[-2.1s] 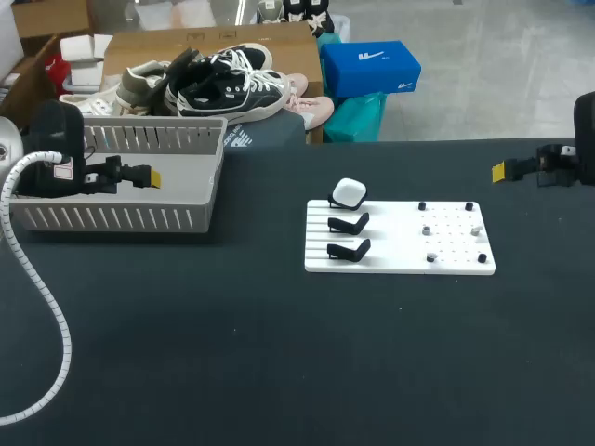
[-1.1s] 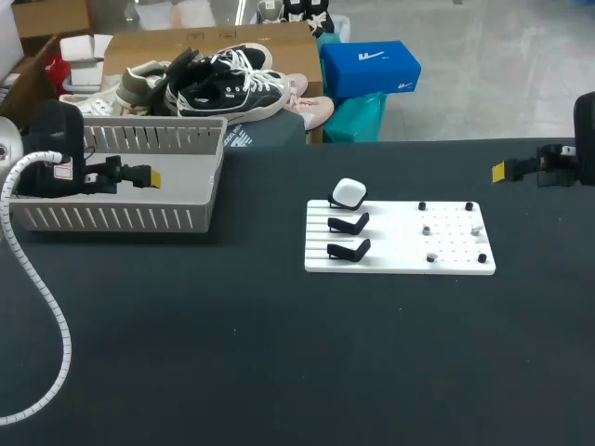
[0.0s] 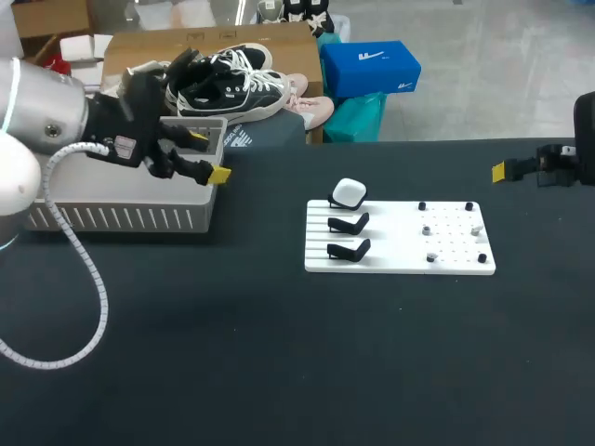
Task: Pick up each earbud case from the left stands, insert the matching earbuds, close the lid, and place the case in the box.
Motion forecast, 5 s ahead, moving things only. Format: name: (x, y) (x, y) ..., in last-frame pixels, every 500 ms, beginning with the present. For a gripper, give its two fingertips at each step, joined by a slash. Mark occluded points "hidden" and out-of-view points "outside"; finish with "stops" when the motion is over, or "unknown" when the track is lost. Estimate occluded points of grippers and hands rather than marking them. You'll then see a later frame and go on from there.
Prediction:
robot's left gripper: (206, 146)/(224, 175) (250, 149)/(253, 186) (282, 159)/(283, 191) (307, 165)/(306, 195) (320, 174)/(319, 196) (330, 180)/(329, 193) (336, 184)/(336, 197) (341, 185)/(340, 200) (343, 186)/(343, 199) (345, 187)/(345, 199) (345, 185)/(345, 193)

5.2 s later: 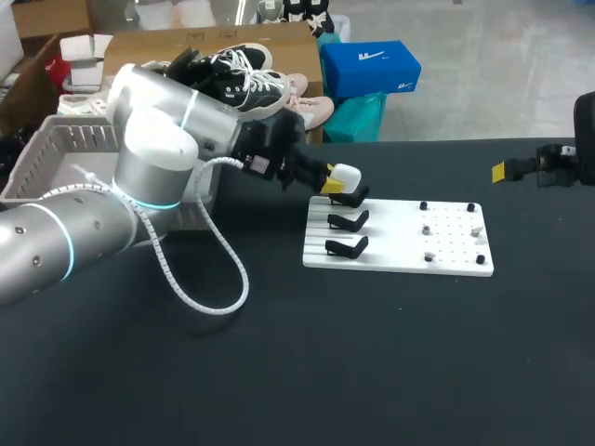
white earbud case: (344, 178) (336, 169) (334, 176) (327, 186) (319, 188) (334, 188) (353, 194) (363, 199) stops
robot's left gripper: (341, 179)/(341, 187) (328, 164)/(327, 172) (332, 177)/(330, 187) (323, 188)/(322, 199) (320, 188)/(322, 200) (326, 185)/(329, 196) (352, 198)/(353, 209) (361, 202)/(362, 213) stops
robot's right gripper: (496, 176)/(538, 179) (496, 176)/(538, 179) (496, 176)/(538, 179) (496, 176)/(538, 179) (496, 176)/(538, 179) (496, 176)/(538, 179) (490, 177)/(531, 178) (451, 189)/(491, 180) (428, 205)/(467, 194) (402, 210)/(441, 200) (376, 212)/(414, 203)

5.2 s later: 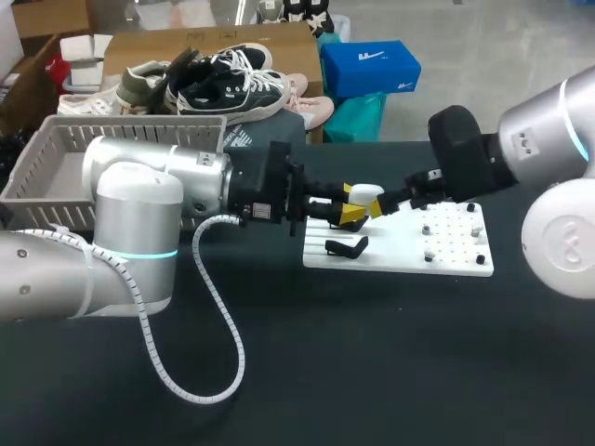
robot's right gripper: (373, 212)/(411, 203) (370, 208)/(408, 200) (371, 208)/(409, 200) (370, 206)/(408, 197) (370, 196)/(409, 186) (391, 173)/(431, 159) (439, 194)/(487, 174) (454, 225)/(506, 203) (470, 229)/(496, 220) stops

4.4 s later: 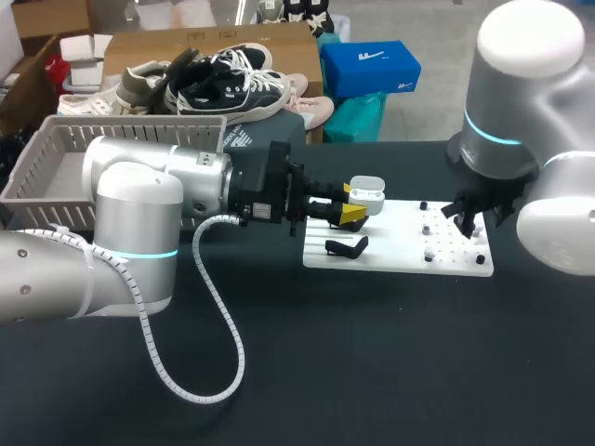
white earbud: (477, 229) (477, 229) (477, 229) (477, 229) (477, 229) (477, 229) (477, 229) (477, 229) (478, 226) (477, 216) (453, 185)
robot's right gripper: (470, 232)/(493, 221) (472, 233)/(494, 222) (472, 230)/(491, 221) (470, 235)/(489, 226) (473, 235)/(487, 228) (472, 234)/(485, 228) (475, 234)/(486, 229) (476, 233)/(486, 228) (477, 232)/(484, 228) (475, 220)/(483, 216) (455, 189)/(463, 185)

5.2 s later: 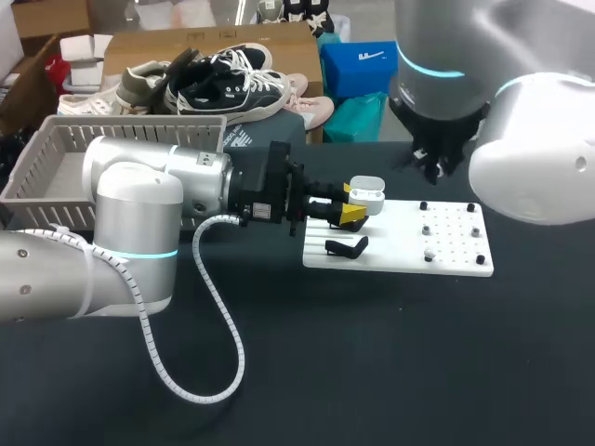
white earbud: (439, 171) (391, 177) (376, 184) (383, 182) (391, 182) (395, 183) (395, 184) (388, 183) (381, 183) (376, 186) (376, 187)
robot's right gripper: (435, 177)/(444, 172) (387, 183)/(396, 178) (370, 190)/(379, 185) (373, 191)/(382, 186) (393, 184)/(404, 182) (398, 182)/(408, 181) (396, 181)/(407, 181) (381, 183)/(391, 184) (379, 184)/(389, 184) (374, 189)/(384, 190) (374, 189)/(384, 190)

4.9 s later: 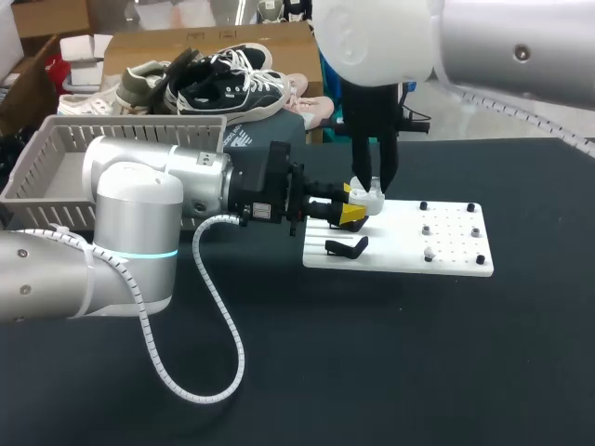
robot's right gripper: (373, 189)/(383, 190) (374, 189)/(384, 190) (374, 192)/(384, 193) (367, 192)/(388, 193) (385, 175)/(410, 178) (418, 189)/(451, 196) (424, 211)/(469, 227) (434, 234)/(459, 245) (424, 241)/(449, 253) (421, 248)/(445, 261) (419, 251)/(440, 265)

